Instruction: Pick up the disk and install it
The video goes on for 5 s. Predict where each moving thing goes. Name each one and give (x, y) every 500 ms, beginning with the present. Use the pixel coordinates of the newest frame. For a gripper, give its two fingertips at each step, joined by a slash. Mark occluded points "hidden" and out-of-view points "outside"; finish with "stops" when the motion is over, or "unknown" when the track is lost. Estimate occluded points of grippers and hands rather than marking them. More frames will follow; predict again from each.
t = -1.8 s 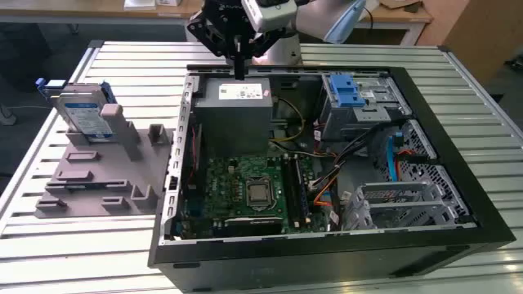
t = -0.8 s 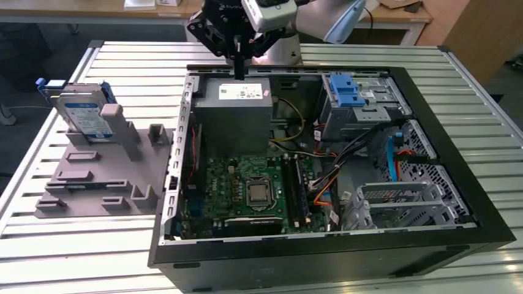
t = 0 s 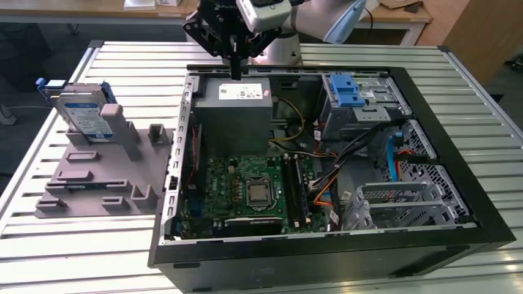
gripper: (238, 78)/(238, 78) (238, 78)/(238, 78) (238, 78)/(237, 78) (236, 77)/(236, 77) (234, 77)/(233, 77) (232, 77)/(232, 77) (231, 77)/(231, 77) (229, 77)/(229, 77) stops

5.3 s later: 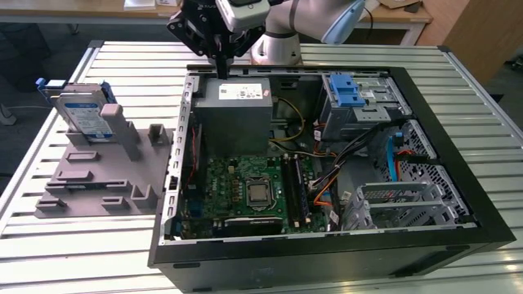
gripper: (225, 78)/(225, 78) (224, 78)/(224, 78) (223, 78)/(223, 78) (222, 78)/(222, 78) (221, 78)/(220, 78) (220, 78)/(219, 78) (219, 79)/(218, 79) (217, 79)/(217, 79) stops

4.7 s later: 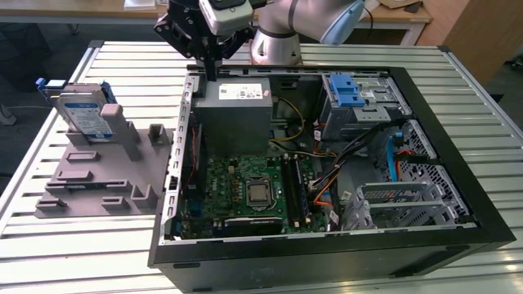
gripper: (215, 79)/(214, 79) (214, 80)/(213, 80) (213, 80)/(212, 80) (211, 80)/(211, 80) (210, 80)/(210, 80) (209, 81)/(209, 81) (208, 81)/(208, 81) stops

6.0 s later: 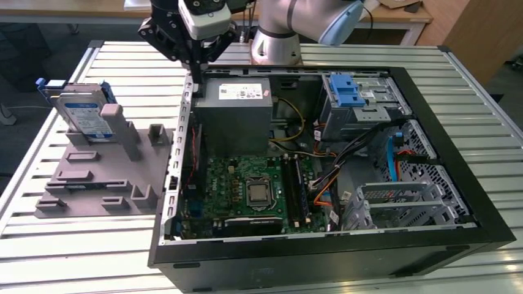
gripper: (202, 82)/(201, 82) (200, 82)/(200, 82) (199, 83)/(199, 83) (198, 83)/(198, 83) (197, 83)/(197, 83) (196, 84)/(195, 84) (195, 84)/(194, 84) (193, 84)/(193, 84) stops

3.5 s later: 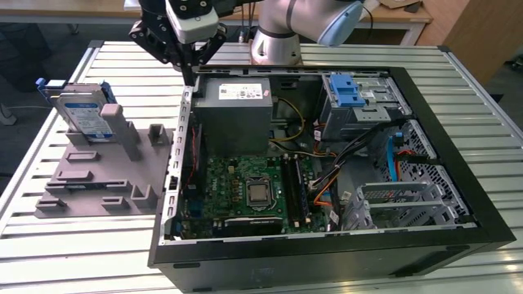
gripper: (193, 84)/(193, 84) (193, 85)/(192, 85) (191, 85)/(191, 85) (190, 85)/(190, 85) (189, 86)/(189, 86) (188, 86)/(188, 86) (187, 86)/(186, 86) (185, 87)/(184, 87) (183, 87)/(183, 87) stops

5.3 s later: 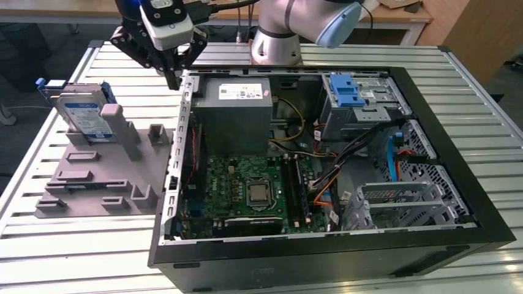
gripper: (178, 88)/(178, 88) (177, 89)/(176, 89) (175, 89)/(175, 89) (173, 90)/(173, 90) (172, 90)/(171, 90) (170, 90)/(170, 90) (169, 91)/(168, 91) (167, 91)/(166, 91) (165, 92)/(164, 92) (163, 92)/(162, 92) (161, 93)/(160, 93)

